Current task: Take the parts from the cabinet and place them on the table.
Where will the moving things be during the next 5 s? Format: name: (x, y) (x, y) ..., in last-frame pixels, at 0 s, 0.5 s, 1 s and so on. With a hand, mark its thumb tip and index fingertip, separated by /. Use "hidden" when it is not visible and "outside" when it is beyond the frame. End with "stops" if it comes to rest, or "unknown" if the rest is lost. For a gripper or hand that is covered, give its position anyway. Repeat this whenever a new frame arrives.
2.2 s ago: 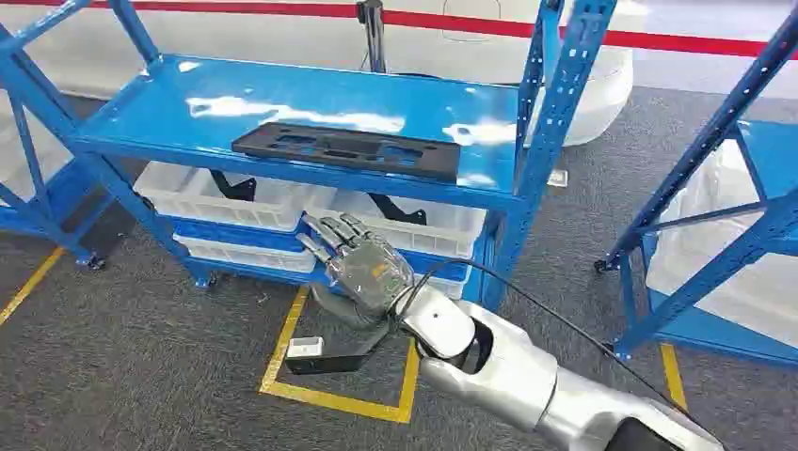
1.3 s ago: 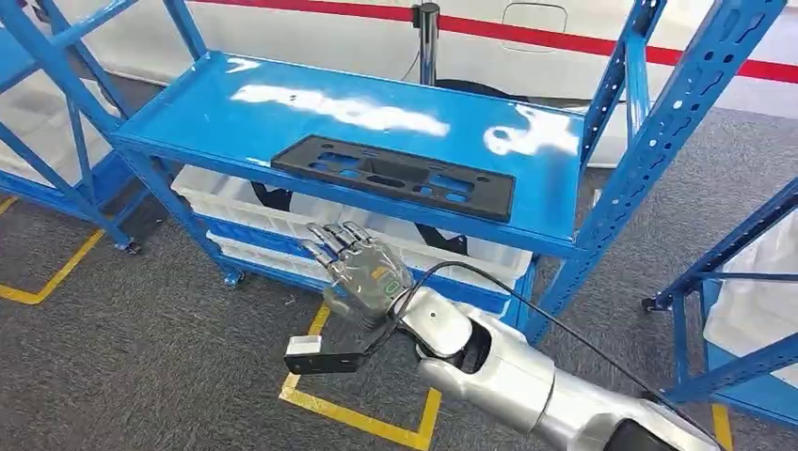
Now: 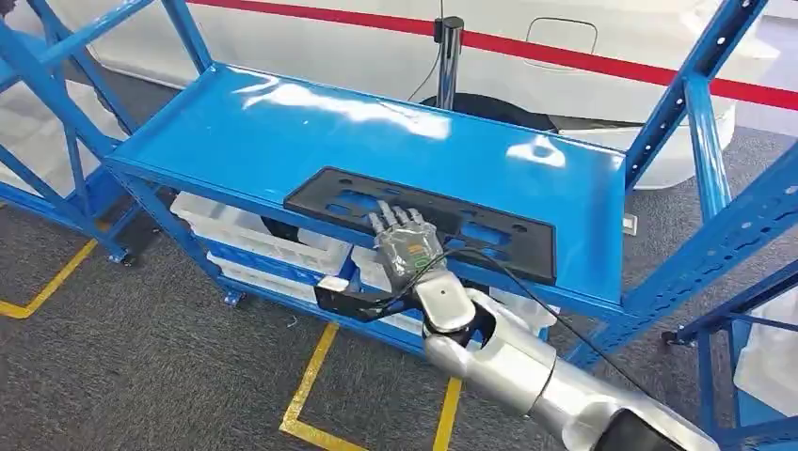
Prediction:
black license plate holder: (420, 224) (422, 238) (413, 239) (417, 242) (422, 253) (427, 259) (415, 263) (381, 272) (377, 280) stops
right robot hand: (384, 255)/(370, 214) (412, 255)/(402, 224) (409, 258)/(395, 232) (405, 258)/(391, 238) (403, 261)/(391, 248) (405, 265)/(393, 252) (397, 273)/(384, 258) (375, 294)/(359, 272) (372, 301)/(357, 279) stops

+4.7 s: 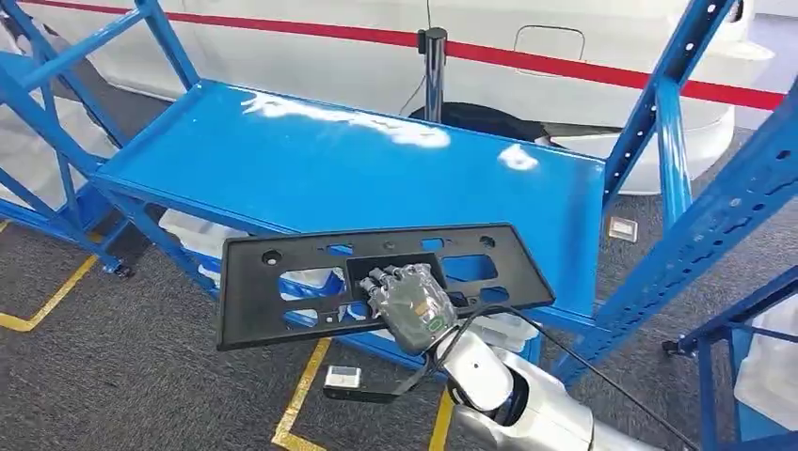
black license plate holder: (383, 283) (378, 275) (370, 285) (368, 284) (367, 290) (366, 291) (366, 294) (369, 293) (371, 295) (370, 300) (368, 304)
right robot hand: (377, 305)/(362, 283) (370, 303)/(355, 279) (368, 313)/(352, 288) (368, 311)/(350, 287) (368, 318)/(350, 292) (368, 318)/(350, 292) (367, 321)/(351, 295) (370, 320)/(353, 294) (372, 323)/(356, 297) (373, 327)/(357, 300) (372, 331)/(357, 305)

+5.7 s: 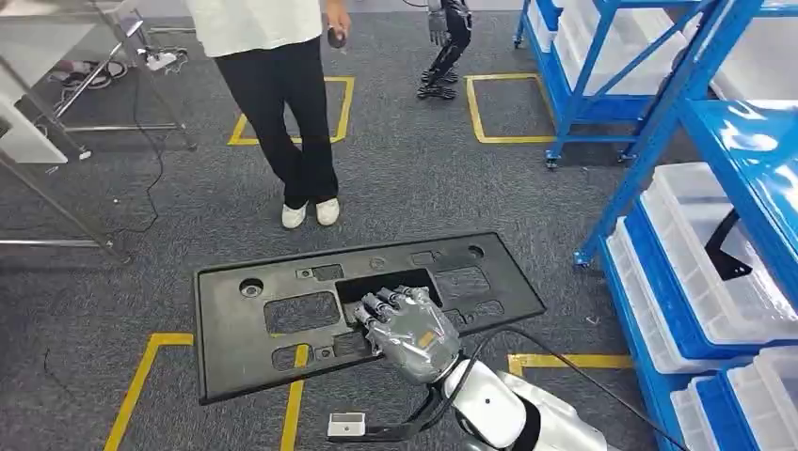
black license plate holder: (365, 311) (366, 316) (365, 319) (361, 322) (358, 326) (355, 325) (359, 323) (353, 329) (356, 327) stops
right robot hand: (372, 338)/(357, 311) (372, 342)/(357, 317) (370, 345)/(357, 319) (367, 348)/(354, 322) (365, 351)/(351, 326) (363, 350)/(349, 325) (365, 348)/(350, 322) (361, 353)/(346, 327) (363, 352)/(347, 326) stops

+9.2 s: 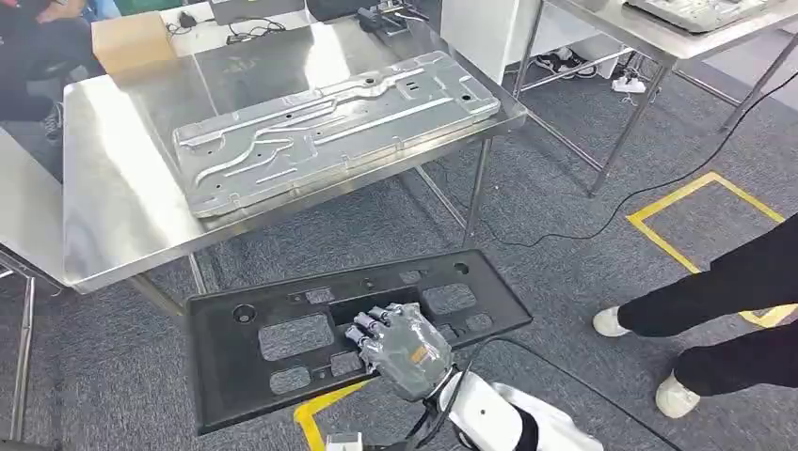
black license plate holder: (357, 335) (367, 334) (367, 338) (392, 327) (408, 323) (418, 310) (442, 290) (450, 285) (440, 294) (438, 304) (436, 313)
right robot hand: (362, 358)/(347, 331) (369, 356)/(353, 330) (370, 360)/(354, 335) (391, 349)/(375, 326) (402, 345)/(387, 323) (408, 332)/(393, 311) (429, 310)/(414, 289) (435, 306)/(422, 284) (426, 315)/(413, 294) (423, 324)/(409, 303) (420, 332)/(405, 312)

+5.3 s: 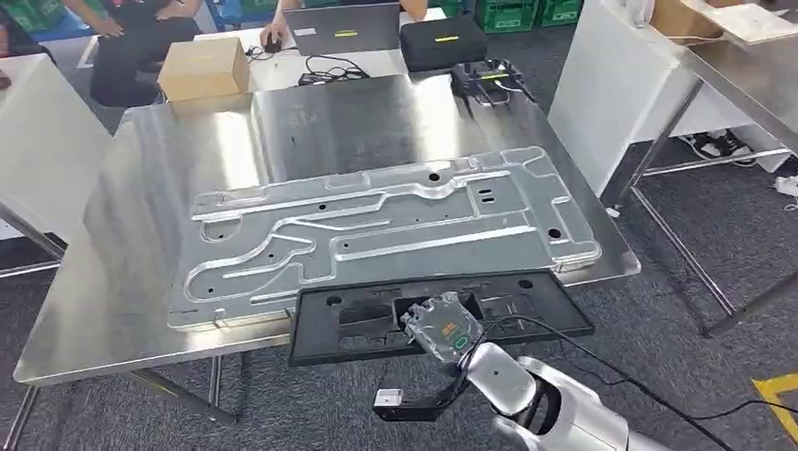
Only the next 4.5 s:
black license plate holder: (436, 316) (440, 313) (437, 313) (455, 270) (456, 257) (450, 269) (449, 273) (454, 274) stops
right robot hand: (418, 336)/(403, 318) (418, 335)/(403, 318) (416, 336)/(401, 318) (427, 297)/(411, 277) (429, 285)/(412, 264) (424, 297)/(408, 277) (424, 300)/(409, 281) (428, 301)/(412, 281) stops

